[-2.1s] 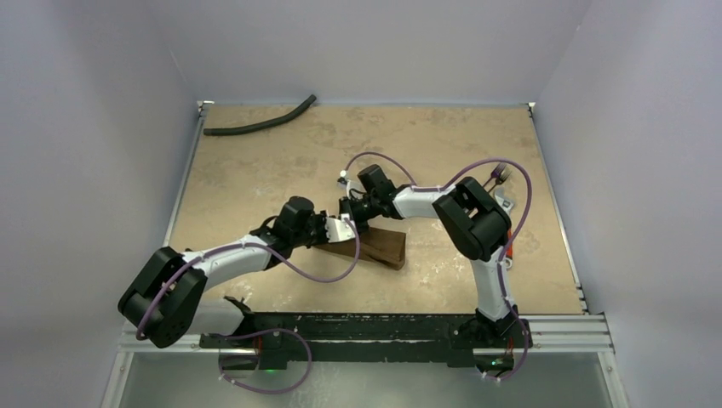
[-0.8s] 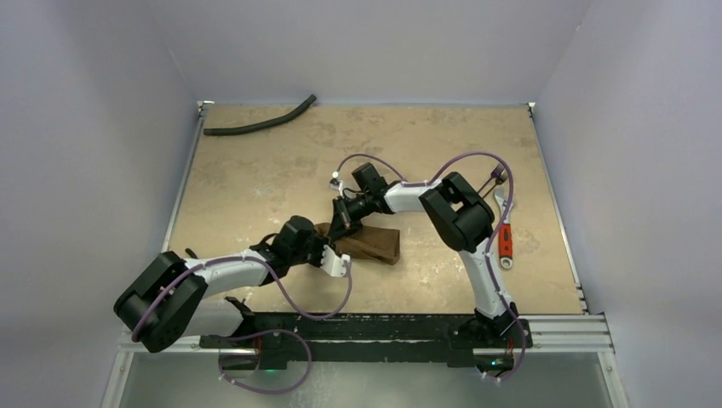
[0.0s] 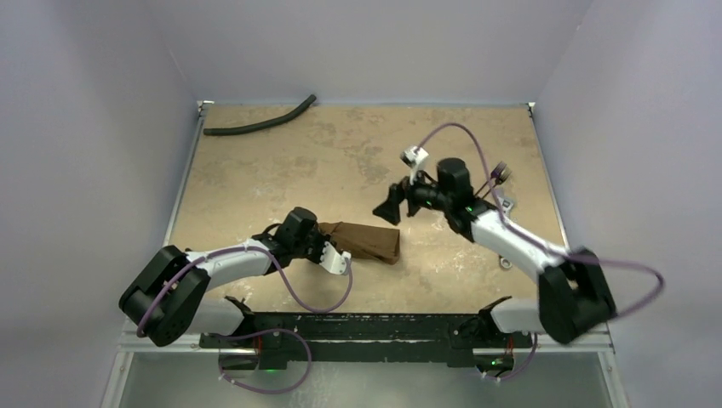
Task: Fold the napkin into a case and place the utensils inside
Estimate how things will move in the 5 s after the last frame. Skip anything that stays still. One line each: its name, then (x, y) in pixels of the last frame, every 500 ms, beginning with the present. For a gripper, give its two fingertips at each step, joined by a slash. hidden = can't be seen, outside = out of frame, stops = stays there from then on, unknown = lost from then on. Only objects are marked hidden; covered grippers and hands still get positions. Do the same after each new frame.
brown cloth napkin: (359, 242) (359, 242) (359, 242) (357, 242) (352, 244) (343, 249) (340, 252) (340, 254) (341, 256) (342, 255) (338, 249)
left gripper: (326, 249)/(332, 240) (325, 249)/(331, 240) (325, 249)/(331, 240) (324, 250)/(329, 241) (319, 252)/(325, 243) (310, 253)/(316, 244) (309, 258)/(316, 248) (312, 264)/(320, 254) (315, 271)/(324, 260) (321, 278)/(330, 269) (326, 273)/(334, 264)
right gripper: (373, 212)/(396, 224) (387, 245)/(409, 255) (381, 268)/(408, 272) (371, 267)/(390, 268) (371, 260)/(380, 261) (362, 267)/(370, 268) (358, 274)/(365, 275) stops

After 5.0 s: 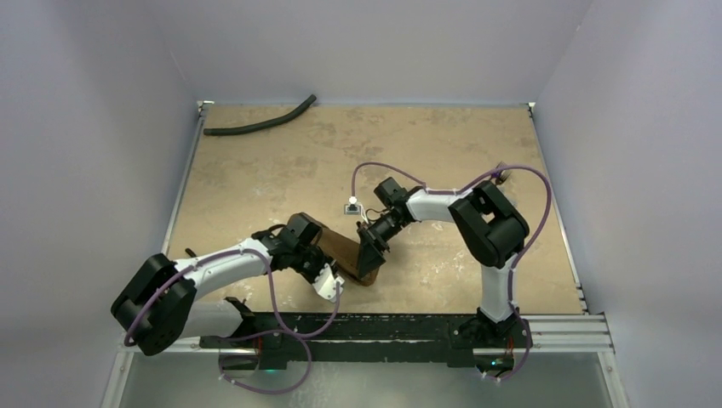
left gripper: (326, 273)/(334, 264) (327, 271)/(335, 261) (328, 269)/(336, 260) (328, 268)/(336, 259) (329, 267)/(337, 258) (329, 266)/(337, 257) (330, 264)/(338, 255) (331, 259)/(338, 250) (331, 254)/(339, 245) (334, 251)/(341, 242) (336, 249)/(343, 240)
right gripper: (359, 274)/(365, 275) (344, 219)/(367, 219) (350, 245)/(370, 248) (356, 240)/(374, 246) (360, 235)/(375, 241) (362, 235)/(375, 241) (365, 252)/(373, 256) (367, 254)/(374, 257) (364, 247)/(372, 249) stops

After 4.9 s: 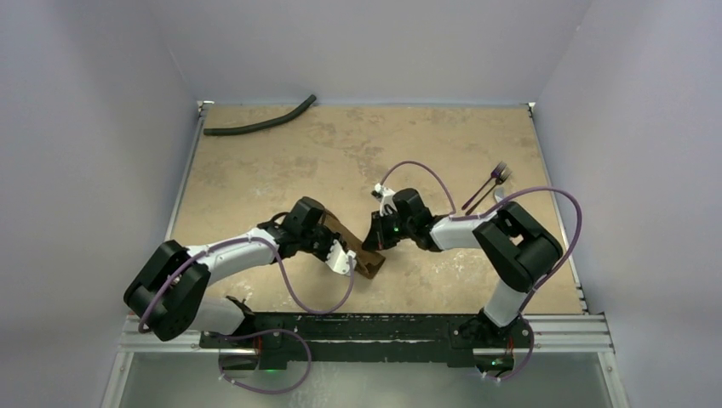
left gripper: (336, 249)/(343, 240) (338, 248)/(345, 239) (341, 249)/(347, 240) (342, 254)/(350, 245) (343, 258)/(351, 249) (345, 244)/(350, 234) (348, 219)/(350, 208) (348, 223)/(351, 213) (346, 226)/(351, 216) (345, 223)/(350, 213) (344, 252)/(352, 242)
right gripper: (362, 247)/(369, 250) (359, 254)/(365, 258) (358, 255)/(364, 260) (359, 239)/(366, 243) (355, 220)/(360, 225) stops

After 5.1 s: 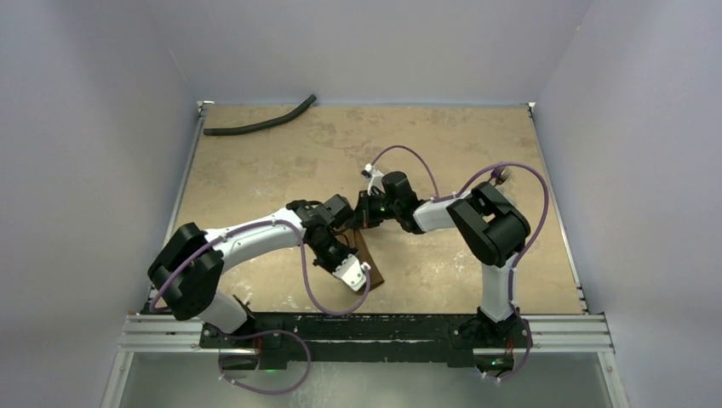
left gripper: (343, 263)/(353, 252) (352, 264)/(363, 254) (351, 258)/(362, 248) (350, 253)/(360, 243) (350, 248)/(358, 238) (349, 242)/(357, 233) (348, 237)/(355, 228) (347, 232)/(354, 222) (346, 226)/(352, 217) (346, 221)/(350, 212) (344, 219)/(348, 210)

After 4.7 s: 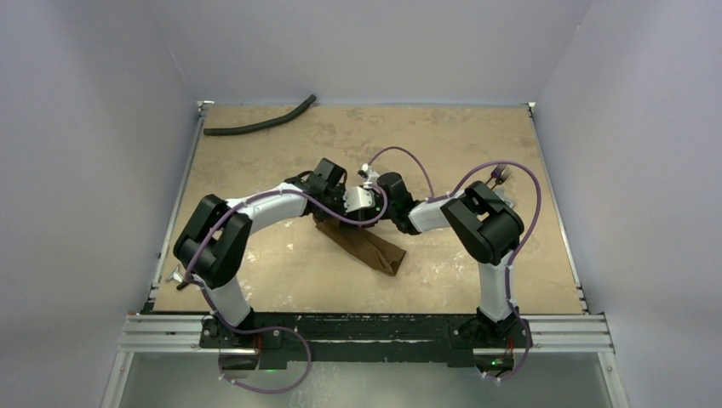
brown cloth napkin: (362, 241) (362, 241) (361, 242) (361, 244) (364, 248) (366, 252) (362, 255) (358, 256) (358, 256) (358, 254) (358, 250)
left gripper: (345, 219)/(350, 210) (343, 220)/(347, 211) (341, 222)/(345, 213) (341, 223)/(345, 214) (341, 223)/(346, 214) (341, 224)/(346, 215) (338, 226)/(343, 217) (330, 228)/(338, 221) (324, 229)/(333, 223) stops
right gripper: (361, 219)/(365, 224) (359, 219)/(364, 224) (353, 218)/(358, 223) (353, 220)/(358, 226) (361, 223)/(366, 229) (365, 228)/(371, 234) (356, 240)/(364, 247) (340, 264)/(354, 277) (325, 284)/(338, 299) (311, 282)/(316, 293) (309, 274)/(315, 283)

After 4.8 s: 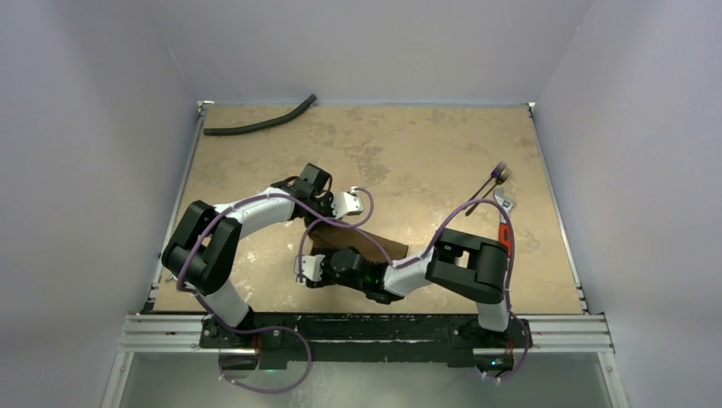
brown cloth napkin: (358, 252) (359, 245) (360, 244) (356, 234) (358, 233) (363, 238) (365, 240) (365, 241) (365, 240) stops
left gripper: (322, 229)/(331, 222) (322, 229)/(331, 222) (322, 229)/(331, 222) (315, 224)/(324, 217) (316, 224)/(325, 217) (322, 227)/(330, 219) (326, 229)/(334, 221) (329, 231)/(336, 222) (331, 231)/(337, 221) stops
right gripper: (305, 276)/(310, 285) (316, 270)/(323, 280) (337, 251)/(345, 260) (337, 234)/(345, 242) (336, 232)/(345, 238) (339, 235)/(349, 241) (343, 233)/(351, 238) (346, 228)/(353, 234) (344, 224)/(351, 230) (343, 219)/(349, 225) (342, 215)/(347, 221)

